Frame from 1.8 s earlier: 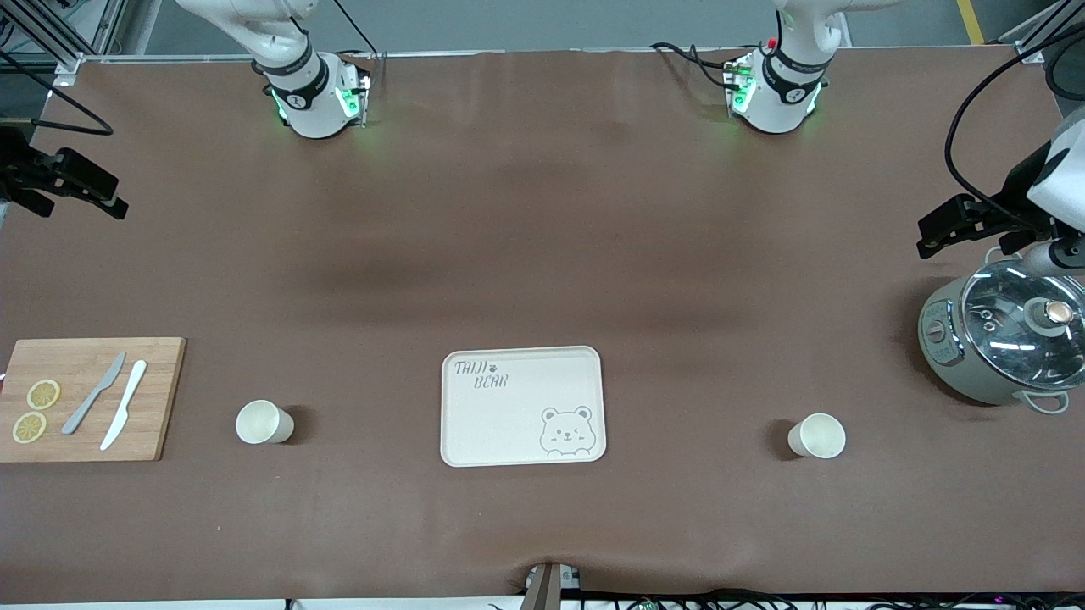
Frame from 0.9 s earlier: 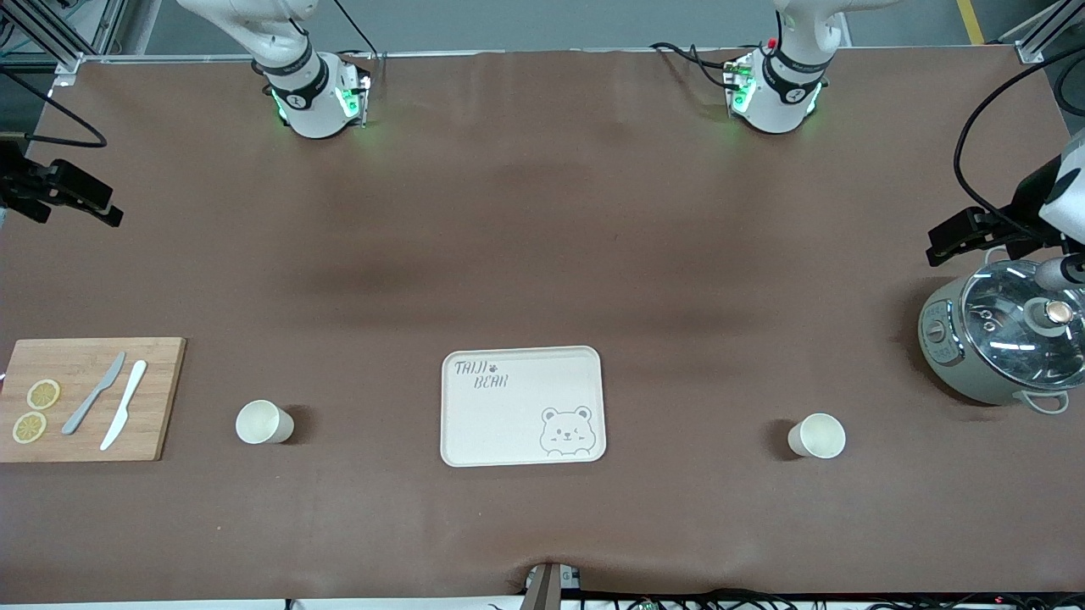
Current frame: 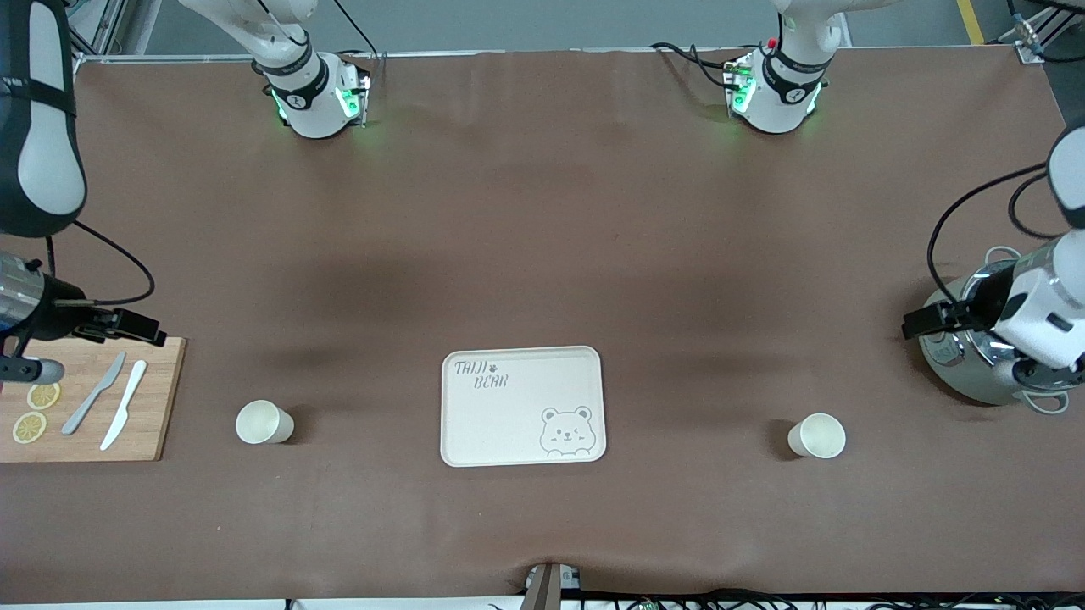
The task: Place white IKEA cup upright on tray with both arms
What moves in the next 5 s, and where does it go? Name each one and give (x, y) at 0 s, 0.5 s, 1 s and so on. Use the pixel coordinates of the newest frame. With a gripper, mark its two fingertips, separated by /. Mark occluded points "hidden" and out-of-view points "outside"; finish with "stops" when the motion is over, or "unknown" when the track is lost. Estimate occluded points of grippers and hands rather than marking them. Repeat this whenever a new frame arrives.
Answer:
white cup: (264, 422) (264, 422) (264, 422) (264, 422) (264, 422) (264, 422) (264, 422) (265, 423) (267, 426) (280, 426) (317, 424)
white cup: (817, 435) (817, 435) (817, 435) (817, 435) (817, 435) (817, 436) (823, 440) (816, 435) (772, 426) (706, 412) (643, 396)
robot's left gripper: (907, 334)/(969, 326) (893, 375)/(948, 366) (856, 407)/(906, 399) (834, 428)/(880, 421) (818, 432)/(861, 426) (823, 432)/(833, 430) (829, 434)/(831, 434) (843, 431)/(845, 430) (785, 421)/(787, 421) (714, 406)/(716, 405) (653, 389)/(655, 388)
robot's right gripper: (107, 338)/(162, 340) (146, 380)/(196, 383) (177, 403)/(224, 406) (186, 411)/(231, 414) (209, 425)/(254, 427) (220, 430)/(264, 430) (226, 427)/(269, 427) (240, 429)/(264, 429) (256, 429)/(258, 429) (258, 430)/(259, 430) (303, 421)/(305, 421)

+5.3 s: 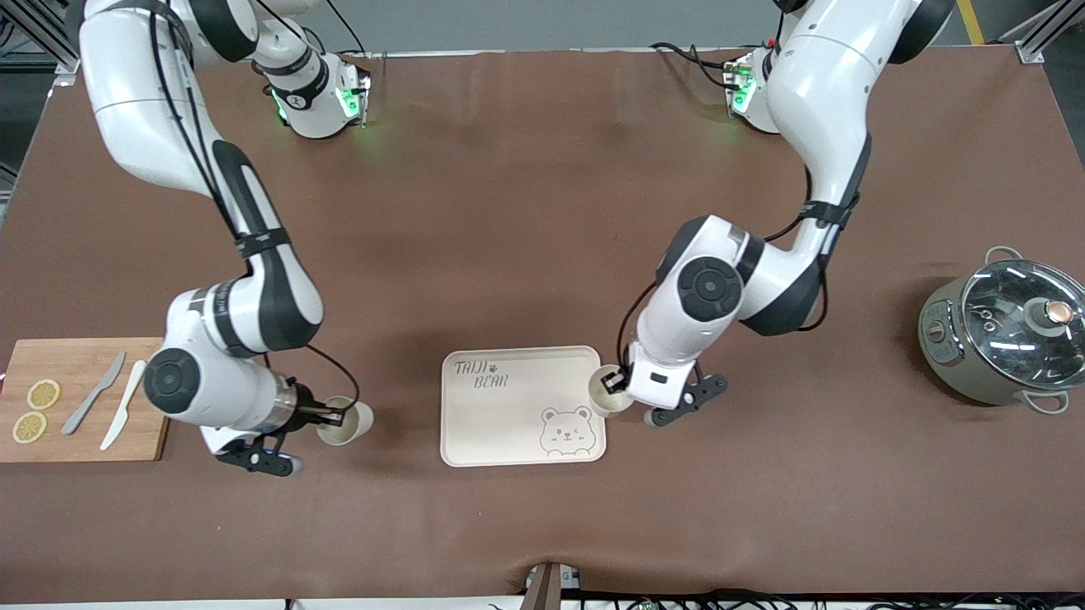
white cup: (346, 422) (402, 412) (437, 410) (459, 409) (482, 408) stops
white cup: (612, 390) (584, 382) (576, 380) stops
robot's left gripper: (624, 385)/(626, 384) (593, 378)/(595, 377) (584, 374)/(586, 373) (575, 381)/(594, 371) (572, 394)/(607, 374) (612, 401)/(654, 372) (684, 388)/(732, 360) (758, 367)/(814, 346) (833, 343)/(896, 330) (894, 324)/(960, 318) (924, 318)/(993, 315)
robot's right gripper: (332, 417)/(333, 417) (396, 403)/(398, 403) (444, 407)/(446, 408) (469, 406)/(471, 407) (473, 404)/(474, 405) (465, 402)/(482, 409) (439, 395)/(481, 412) (392, 353)/(441, 372) (260, 269)/(319, 283) (57, 179)/(125, 185) (2, 200)/(75, 207)

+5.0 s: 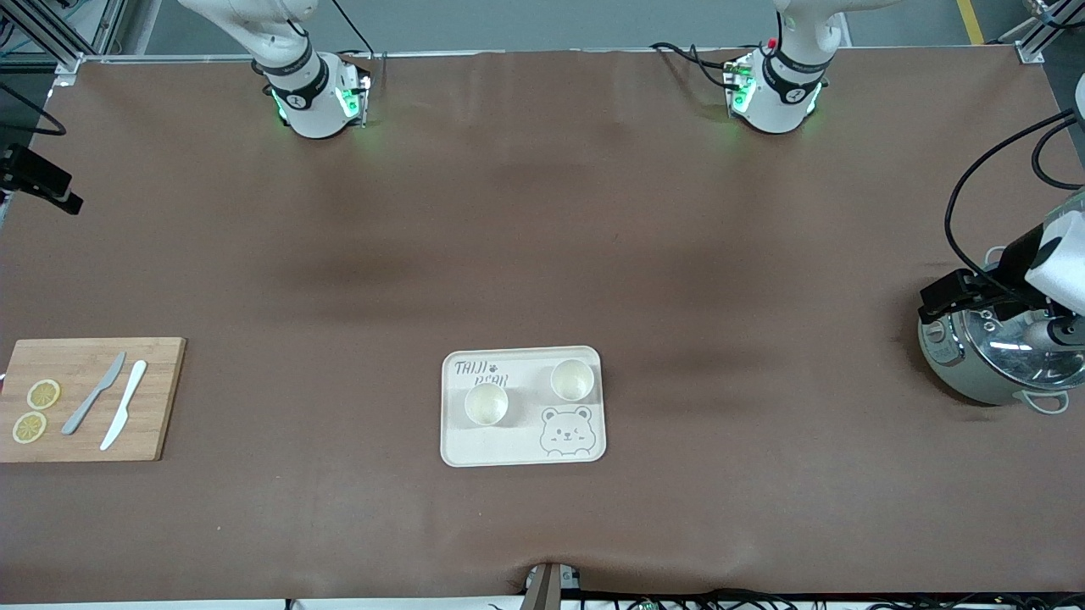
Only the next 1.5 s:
robot's left gripper: (924, 318)/(993, 315) (940, 314)/(1011, 311) (950, 308)/(1024, 304) (949, 307)/(1023, 303)

